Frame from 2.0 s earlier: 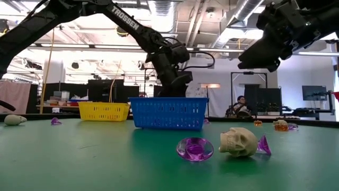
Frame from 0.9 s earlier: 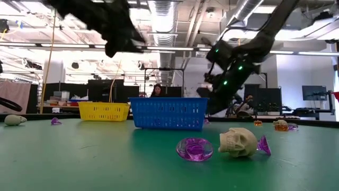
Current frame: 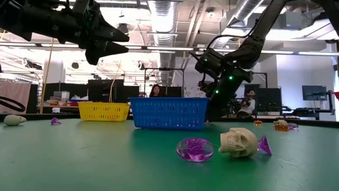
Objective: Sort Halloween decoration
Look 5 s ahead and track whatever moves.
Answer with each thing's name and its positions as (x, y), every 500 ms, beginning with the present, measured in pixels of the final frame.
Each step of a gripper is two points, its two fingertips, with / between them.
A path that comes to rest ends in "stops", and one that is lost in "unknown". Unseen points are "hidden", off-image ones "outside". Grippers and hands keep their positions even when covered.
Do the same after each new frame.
robot's left gripper: (129, 49)/(130, 40) (129, 49)/(130, 40) (129, 50)/(129, 41) (129, 50)/(130, 41) (126, 57)/(125, 48) (76, 97)/(77, 92) (27, 111)/(34, 110) (62, 55)/(52, 28) outside outside outside
robot's right gripper: (203, 124)/(210, 123) (201, 118)/(205, 118) (179, 82)/(183, 85) (175, 82)/(181, 87) (188, 61)/(192, 71) (219, 43)/(220, 49) (220, 48)/(220, 54) (219, 50)/(220, 55) (216, 44)/(217, 51) (230, 30)/(227, 43) (230, 15)/(227, 31)

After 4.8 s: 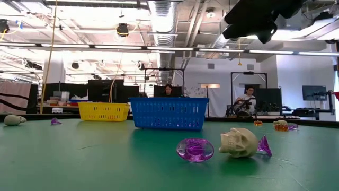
robot's right gripper: (229, 21)/(226, 36) (230, 16)/(227, 32) (232, 16)/(227, 32) (234, 15)/(229, 32) stops

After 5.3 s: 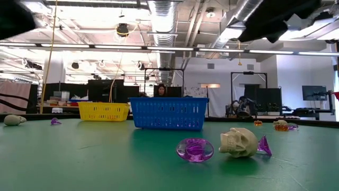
purple gem ring: (195, 150) (195, 150) (195, 150) (195, 150) (195, 150) (195, 150) (195, 150) (196, 149) (202, 148) (203, 147) (174, 65)
robot's left gripper: outside (274, 17)/(279, 5) outside outside (243, 61)/(246, 52) (207, 89)/(200, 84) (214, 128)/(213, 134) (195, 149)/(191, 159) (194, 151)/(192, 156) (192, 150)/(191, 151) (170, 67)/(170, 67)
robot's right gripper: (248, 26)/(241, 40) (282, 23)/(275, 34) (298, 3)/(291, 15) (297, 6)/(290, 17) (285, 13)/(281, 22) (260, 30)/(255, 37) (261, 30)/(256, 38) (261, 31)/(256, 39) (261, 31)/(256, 39) (264, 31)/(258, 39) (266, 30)/(259, 39)

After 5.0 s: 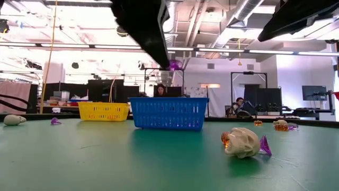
purple gem ring: (174, 65) (183, 83) hidden hidden hidden hidden hidden hidden hidden hidden hidden
small orange pumpkin: (258, 123) (258, 123) (258, 123) (258, 123) (258, 123) (258, 123) (260, 123) (261, 124) (248, 120) (207, 79) (136, 76)
robot's left gripper: (170, 67)/(170, 67) (181, 84)/(181, 84) (161, 88)/(162, 89) (158, 51)/(161, 44) (164, 24)/(164, 14) (164, 32)/(164, 22) (164, 33)/(164, 24) (164, 33)/(164, 24) (164, 33)/(164, 24) (160, 21)/(160, 12) outside
robot's right gripper: (266, 30)/(259, 39) (260, 24)/(254, 33) (266, 33)/(259, 40) (258, 74)/(262, 76) (254, 98)/(262, 97) (252, 114)/(262, 113) (253, 123)/(262, 123) (256, 124)/(265, 124) (251, 122)/(256, 122) (206, 79)/(209, 82) (134, 70)/(138, 74)

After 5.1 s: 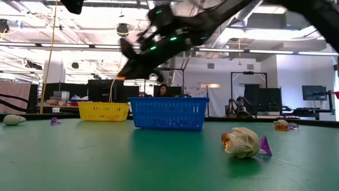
robot's left gripper: outside outside outside (146, 19)/(147, 15) (133, 31)/(134, 25) (31, 81)/(38, 83) (5, 109)/(12, 113) outside/(6, 119) (48, 113)/(54, 114) (50, 117)/(58, 119) (54, 123)/(59, 124)
robot's right gripper: (121, 74)/(125, 77) (113, 92)/(121, 95) (135, 80)/(142, 84) (207, 57)/(210, 63) (254, 38)/(252, 51) (253, 22)/(249, 37) (255, 16)/(249, 32) (257, 21)/(252, 36) (249, 24)/(246, 39) (250, 24)/(246, 38) (253, 25)/(248, 40)

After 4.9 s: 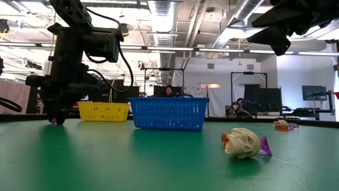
purple gem ring: (56, 121) (63, 121) (102, 107) hidden hidden hidden hidden hidden hidden hidden hidden
robot's left gripper: (53, 122)/(59, 124) (58, 123)/(59, 124) (82, 116)/(82, 116) (163, 63)/(163, 63) (180, 89)/(180, 88) (163, 87)/(172, 83) (121, 69)/(126, 70) (160, 24)/(160, 16) (147, 10)/outside (142, 25)/(139, 17) (142, 31)/(140, 24)
robot's right gripper: (253, 24)/(248, 39) (253, 25)/(248, 40) (253, 25)/(248, 40) (253, 24)/(248, 39) (251, 9)/(245, 25) (254, 21)/(247, 33) (245, 56)/(245, 65) (250, 82)/(257, 88) (188, 92)/(195, 97) (178, 111)/(185, 113) (184, 118)/(191, 118)

